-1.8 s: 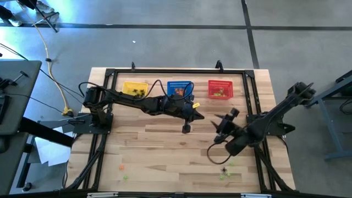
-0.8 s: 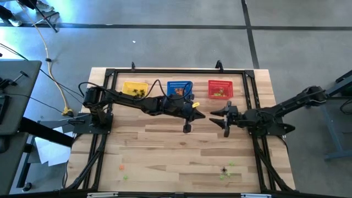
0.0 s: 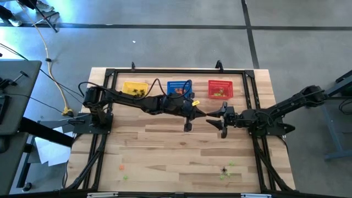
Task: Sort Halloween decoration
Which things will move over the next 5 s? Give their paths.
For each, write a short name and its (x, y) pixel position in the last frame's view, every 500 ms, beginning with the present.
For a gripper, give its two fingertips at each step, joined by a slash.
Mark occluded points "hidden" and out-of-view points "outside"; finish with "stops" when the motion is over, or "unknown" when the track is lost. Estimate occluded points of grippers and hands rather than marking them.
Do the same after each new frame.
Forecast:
robot's left gripper: (206, 115)/(206, 115) (207, 114)/(207, 114) (207, 114)/(207, 114) (206, 115)/(206, 115) (206, 112)/(206, 112) (207, 111)/(207, 111) (207, 111)/(207, 111) (206, 112)/(206, 112) (206, 112)/(206, 112) (198, 118)/(198, 118) (194, 120)/(194, 120)
robot's right gripper: (206, 120)/(206, 115) (206, 117)/(207, 111) (204, 118)/(205, 112) (204, 118)/(204, 113) (204, 119)/(204, 114) (204, 116)/(205, 111) (202, 113)/(203, 108) (200, 113)/(201, 108) (199, 114)/(200, 109) (203, 110)/(206, 107) (210, 113)/(214, 111)

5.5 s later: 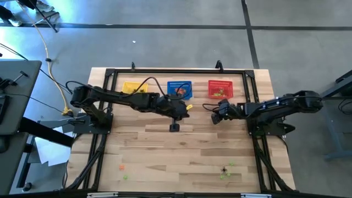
robot's left gripper: (189, 116)/(189, 116) (188, 116)/(188, 116) (182, 110)/(182, 110) (171, 105)/(171, 105) (169, 105)/(169, 105) (168, 105)/(168, 105) (167, 105)/(167, 105) (161, 111)/(161, 111) (165, 111)/(165, 111) (165, 117)/(165, 117) (165, 121)/(165, 121)
robot's right gripper: (213, 115)/(216, 113) (215, 114)/(215, 114) (212, 111)/(212, 111) (224, 90)/(224, 90) (221, 88)/(222, 88) (218, 90)/(223, 87) (218, 96)/(223, 93) (220, 128)/(225, 124) (227, 156)/(233, 153) (229, 164)/(235, 161) (228, 166)/(233, 163)

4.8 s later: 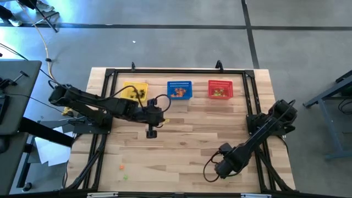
robot's right gripper: (229, 165)/(235, 162) (230, 166)/(235, 163) (231, 164)/(232, 164) (233, 163)/(233, 163) (234, 143)/(234, 143) (228, 105)/(228, 105) (223, 87)/(223, 87) (222, 87)/(223, 87) (221, 88)/(225, 87) (217, 113)/(220, 111) (223, 154)/(227, 153)

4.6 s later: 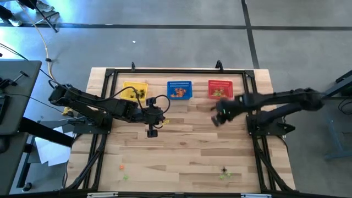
robot's right gripper: (216, 122)/(220, 120) (224, 161)/(228, 161) (231, 175)/(236, 172) (228, 177)/(232, 173) (228, 177)/(232, 174) (230, 176)/(230, 175) (235, 176)/(235, 176) (226, 145)/(226, 145) (227, 98)/(227, 98) (222, 81)/(222, 81) (218, 91)/(218, 91)

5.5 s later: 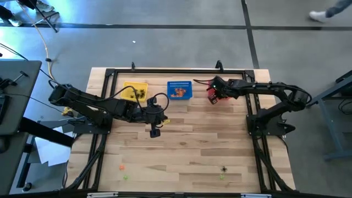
robot's left gripper: (167, 118)/(167, 118) (167, 118)/(167, 118) (166, 118)/(166, 118) (166, 118)/(166, 118) (167, 118)/(167, 118) (167, 118)/(167, 118) (167, 118)/(167, 118) (160, 118)/(160, 118) (157, 113)/(157, 113) (173, 109)/(173, 109) (177, 104)/(177, 104)
robot's right gripper: (217, 93)/(218, 92) (215, 89)/(219, 87) (210, 123)/(213, 120) (217, 150)/(220, 148) (220, 170)/(223, 167) (223, 170)/(227, 167) (226, 168)/(227, 168) (211, 139)/(211, 139) (183, 119)/(183, 119) (185, 110)/(185, 110) (185, 103)/(185, 103)

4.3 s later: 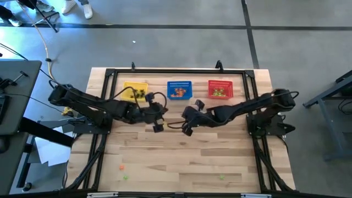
black toy spider: hidden hidden (185, 103) (184, 107) (182, 110) (180, 112) (179, 111) (178, 111) (177, 111) stops
robot's left gripper: (168, 109)/(168, 109) (177, 106)/(177, 106) (179, 107)/(179, 107) (181, 110)/(181, 112) (182, 110)/(182, 117) stops
robot's right gripper: (182, 116)/(182, 116) (188, 103)/(188, 103) (185, 103)/(185, 103) (183, 109)/(183, 109) (182, 111)/(182, 111) (181, 112)/(181, 112) (178, 111)/(178, 110) (178, 110)/(178, 109) (176, 110)/(176, 110) (174, 114)/(174, 114) (176, 112)/(176, 112)

